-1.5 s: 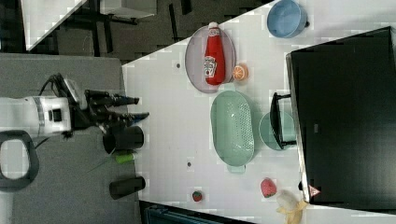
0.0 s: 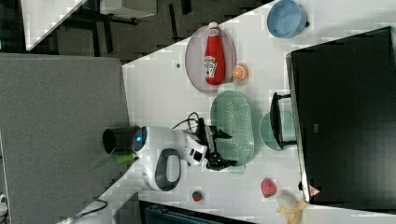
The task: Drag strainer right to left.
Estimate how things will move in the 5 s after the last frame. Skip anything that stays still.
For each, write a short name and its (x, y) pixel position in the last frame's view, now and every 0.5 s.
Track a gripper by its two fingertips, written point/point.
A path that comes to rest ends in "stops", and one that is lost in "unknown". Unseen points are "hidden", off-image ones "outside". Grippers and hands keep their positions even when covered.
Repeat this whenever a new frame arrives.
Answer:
green oval strainer: (233, 128) (233, 128) (230, 129) (224, 133) (211, 134) (199, 135) (187, 137) (176, 137) (169, 137) (162, 137) (162, 137)
black robot gripper: (232, 137)/(238, 162) (229, 124)/(235, 148) (226, 118)/(232, 142) (223, 123)/(227, 147) (210, 124)/(214, 147) (198, 125)/(200, 147) (186, 126)/(187, 147) (177, 125)/(179, 145) (171, 126)/(172, 146) (164, 128)/(165, 147) (160, 125)/(166, 150)

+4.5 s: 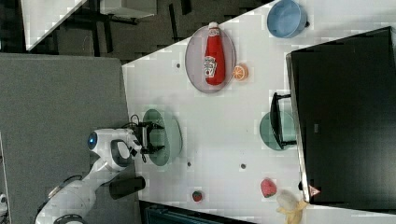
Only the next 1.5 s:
black robot gripper: (165, 127)/(165, 147) (160, 126)/(166, 150) (156, 122)/(168, 152) (152, 118)/(170, 154)

